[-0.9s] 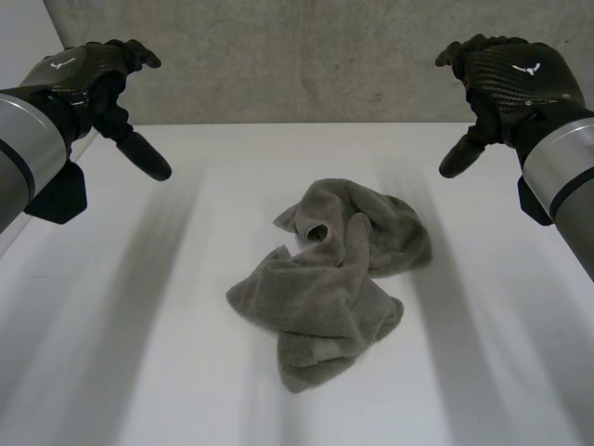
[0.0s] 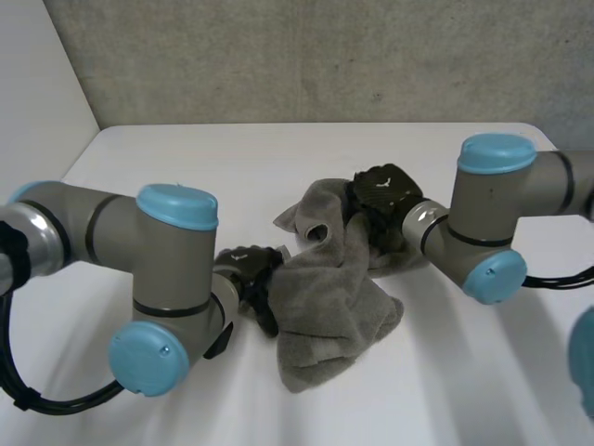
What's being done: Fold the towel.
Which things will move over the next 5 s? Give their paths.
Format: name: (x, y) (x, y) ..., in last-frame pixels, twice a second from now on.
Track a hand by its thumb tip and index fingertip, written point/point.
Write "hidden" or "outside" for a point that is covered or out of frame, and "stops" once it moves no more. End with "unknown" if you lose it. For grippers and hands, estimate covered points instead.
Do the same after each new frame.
grey towel: (332, 278) (345, 314) (357, 344) (360, 348) (360, 348) (360, 348) (361, 348) (362, 348) (363, 348) (344, 262) (274, 206)
left robot hand: (272, 332)/(278, 262) (246, 313)/(256, 265) (221, 302)/(234, 271) (213, 321)/(227, 286) (210, 324)/(224, 290) (210, 324)/(224, 290) (210, 324)/(224, 290) (210, 324)/(224, 290) (210, 324)/(224, 290) (190, 225)/(201, 195) (177, 241)/(185, 204)
right robot hand: (377, 245)/(350, 212) (429, 325)/(381, 278) (459, 348)/(390, 275) (426, 280)/(384, 230) (413, 267)/(386, 235) (413, 271)/(388, 242) (416, 272)/(392, 245) (419, 272)/(397, 248) (421, 272)/(400, 251) (441, 164)/(422, 143) (448, 178)/(423, 150)

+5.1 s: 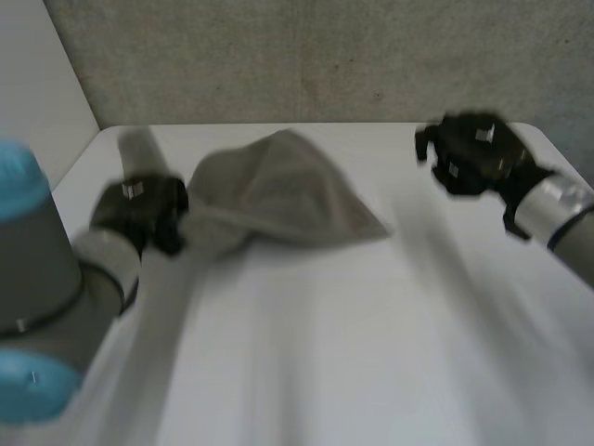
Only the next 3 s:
grey towel: (258, 197) (242, 227) (229, 252) stops
left robot hand: (175, 251)/(183, 212) (174, 274)/(189, 226) (174, 300)/(194, 240) (177, 339)/(193, 258) (178, 363)/(194, 274) (184, 362)/(195, 279) (187, 361)/(198, 282)
right robot hand: (449, 189)/(421, 159) (385, 242)/(357, 198) (328, 285)/(301, 233) (298, 289)/(276, 253) (282, 284)/(263, 252) (323, 251)/(306, 208) (377, 226)/(364, 190)

